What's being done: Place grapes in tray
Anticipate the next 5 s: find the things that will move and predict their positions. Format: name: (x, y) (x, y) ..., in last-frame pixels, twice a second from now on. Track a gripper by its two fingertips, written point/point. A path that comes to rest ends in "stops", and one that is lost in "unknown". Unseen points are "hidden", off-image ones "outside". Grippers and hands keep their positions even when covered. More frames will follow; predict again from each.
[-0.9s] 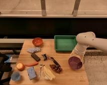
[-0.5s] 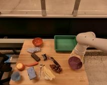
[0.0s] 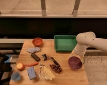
bunch of red grapes: (56, 69) (56, 69) (56, 69) (56, 69) (56, 69) (56, 69) (56, 68) (57, 68) (57, 68) (59, 70) (60, 62)
robot's right gripper: (71, 57)/(83, 61) (71, 57)/(83, 61) (71, 57)/(83, 61) (71, 57)/(82, 61) (62, 60)/(73, 62) (54, 67)/(65, 66) (53, 68)/(63, 66) (54, 69)/(64, 68) (59, 69)/(62, 69) (60, 67)/(61, 67) (62, 60)/(63, 60)

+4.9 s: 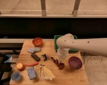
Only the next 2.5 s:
bunch of red grapes: (59, 64) (61, 54) (61, 44) (60, 40) (60, 41) (60, 44)
robot's right gripper: (61, 62)/(62, 62) (63, 52)/(64, 52) (63, 41)/(64, 41) (61, 36)/(63, 37) (58, 36)/(65, 40) (58, 36)/(65, 40)

